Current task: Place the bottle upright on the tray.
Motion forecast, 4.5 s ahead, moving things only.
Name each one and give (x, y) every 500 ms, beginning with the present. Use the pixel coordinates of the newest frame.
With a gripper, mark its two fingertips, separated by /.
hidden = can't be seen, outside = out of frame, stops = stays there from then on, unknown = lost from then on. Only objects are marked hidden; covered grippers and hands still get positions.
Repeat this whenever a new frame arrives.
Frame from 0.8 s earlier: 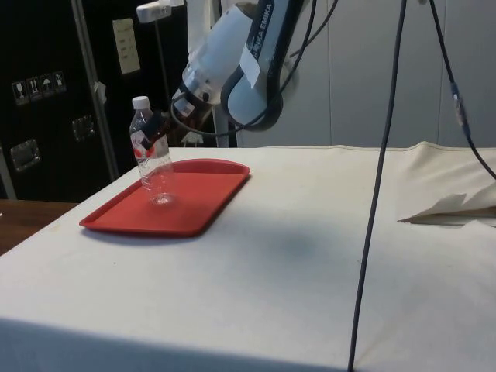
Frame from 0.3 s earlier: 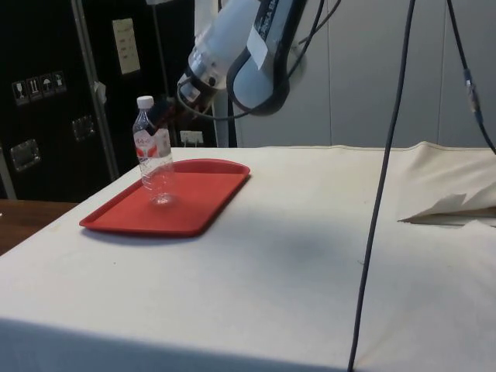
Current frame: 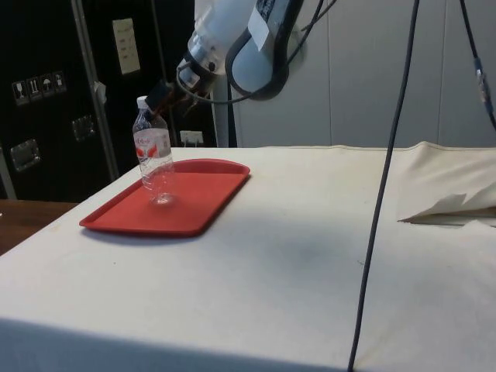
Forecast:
robot gripper: (151, 121)/(184, 116) (150, 105)/(184, 100) (150, 90)/(183, 85) (152, 77)/(184, 73) (152, 76)/(183, 71) (154, 75)/(184, 69) (155, 75)/(185, 70) stops

